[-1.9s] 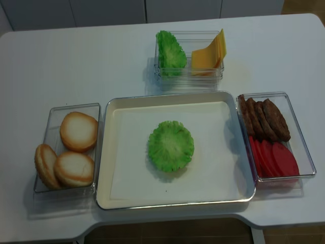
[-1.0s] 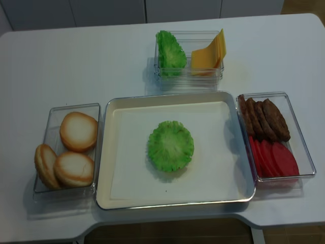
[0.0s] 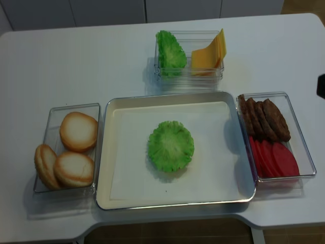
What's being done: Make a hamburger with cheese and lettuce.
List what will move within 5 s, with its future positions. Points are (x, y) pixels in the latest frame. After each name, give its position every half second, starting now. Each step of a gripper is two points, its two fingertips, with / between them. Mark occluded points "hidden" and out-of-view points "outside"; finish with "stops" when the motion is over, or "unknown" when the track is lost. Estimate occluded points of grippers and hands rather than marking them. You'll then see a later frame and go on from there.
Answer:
red tomato slice: (256, 156) (256, 156) (256, 156) (256, 156) (257, 156) (258, 156) (259, 156) (259, 157) (259, 157) (259, 156) (260, 148)
black robot gripper: outside outside (249, 143)/(266, 140) (250, 147)/(266, 143) (249, 152)/(265, 148) (247, 156)/(263, 151) (249, 156)/(262, 152) (251, 156)/(260, 153) (253, 155)/(259, 153) (253, 154)/(258, 152) (261, 141)/(266, 140)

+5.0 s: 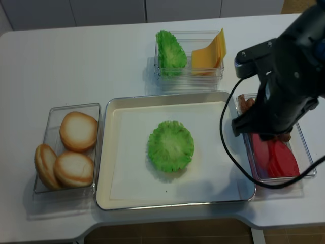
red tomato slice: (261, 147) (272, 138) (236, 112) (196, 100) (177, 110) (168, 130) (168, 135) (168, 140) (169, 144) stops
black robot gripper: (262, 140)/(267, 139) (272, 132)/(277, 130) (232, 111)/(237, 108) (189, 104)/(195, 100) (173, 114)/(177, 109) (162, 132)/(167, 128) (162, 137)/(167, 132) (163, 142)/(167, 138) (163, 147)/(168, 141) (161, 153)/(169, 142) (154, 170)/(177, 139)

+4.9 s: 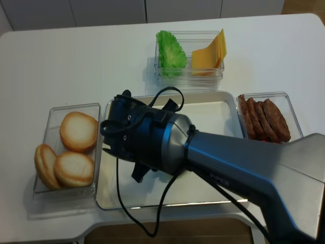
black robot gripper: (154, 170)/(177, 138) (153, 173)/(176, 140) (159, 161)/(183, 131) (220, 119)/(244, 103) (269, 90)/(292, 85) outside outside outside outside outside outside

